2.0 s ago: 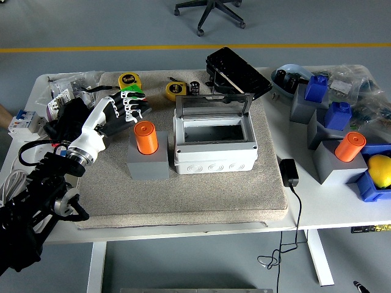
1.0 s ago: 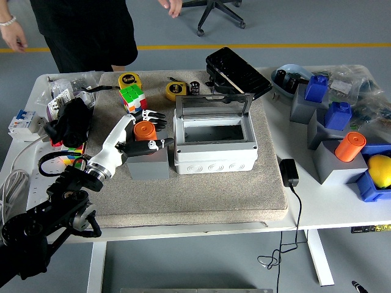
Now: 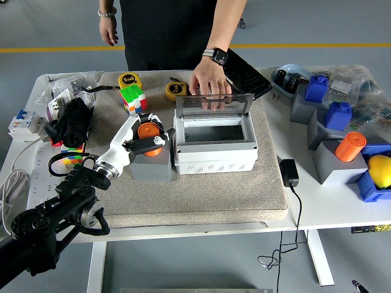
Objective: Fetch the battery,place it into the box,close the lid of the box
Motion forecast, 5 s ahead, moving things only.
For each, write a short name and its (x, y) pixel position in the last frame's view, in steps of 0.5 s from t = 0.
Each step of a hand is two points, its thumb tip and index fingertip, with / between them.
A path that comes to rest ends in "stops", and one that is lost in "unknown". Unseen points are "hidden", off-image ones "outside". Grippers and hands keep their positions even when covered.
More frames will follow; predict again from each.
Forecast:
orange cylindrical battery: (150, 140) (153, 135) (170, 123) (217, 126) (230, 125) (220, 127) (213, 129) (205, 134) (205, 133) (205, 133) (213, 134)
left robot hand: (174, 130)/(163, 129) (177, 125)/(166, 123) (197, 117)/(185, 109) (248, 132)/(239, 112) (260, 135)/(254, 113) (249, 136)/(244, 113) (242, 137)/(242, 114) (242, 135)/(246, 111) (229, 123)/(232, 96) (200, 146)/(202, 120) (224, 150)/(225, 125)
human hand on the left: (116, 42)/(112, 46) (122, 54)/(119, 58) (124, 63)/(121, 68) stops

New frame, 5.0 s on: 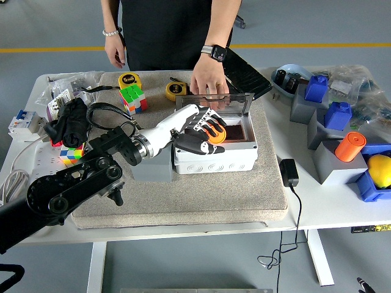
orange cylindrical battery: (213, 134) (224, 132) (210, 130) (200, 137) stops
transparent box lid: (214, 105) (214, 105) (214, 105) (214, 105) (214, 105) (215, 110) (215, 117) (215, 125) (215, 128) stops
left robot hand: (224, 150)/(225, 125) (249, 147)/(251, 122) (255, 133)/(257, 105) (237, 92)/(236, 60) (233, 109)/(232, 80) (235, 128)/(234, 100) (239, 140)/(236, 115) (241, 147)/(239, 122) (225, 132)/(222, 110) (184, 92)/(177, 77) (138, 71)/(129, 59)
human hand on the left: (124, 63)/(122, 69) (123, 63)/(121, 69) (123, 63)/(121, 69) (123, 63)/(121, 69) (124, 63)/(121, 69) (124, 63)/(122, 69) (125, 64)/(123, 69) (124, 58)/(122, 63) (100, 63)/(96, 69) (46, 99)/(38, 106) (26, 110)/(18, 117)
human hand on the right: (194, 95)/(205, 110) (194, 95)/(204, 110) (194, 95)/(204, 110) (194, 95)/(205, 110) (194, 95)/(205, 110) (195, 95)/(204, 107) (195, 95)/(204, 105) (195, 95)/(203, 105) (172, 92)/(180, 102) (115, 85)/(121, 92) outside

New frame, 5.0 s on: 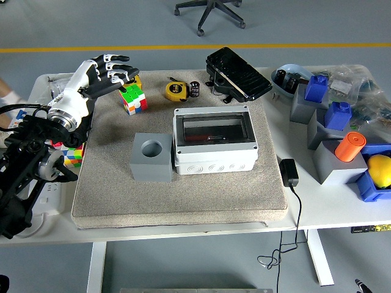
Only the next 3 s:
left robot hand: (138, 71)/(129, 59) (114, 74)/(103, 60) (97, 68)/(84, 55) (98, 65)/(86, 52) (95, 59)/(83, 46) stops

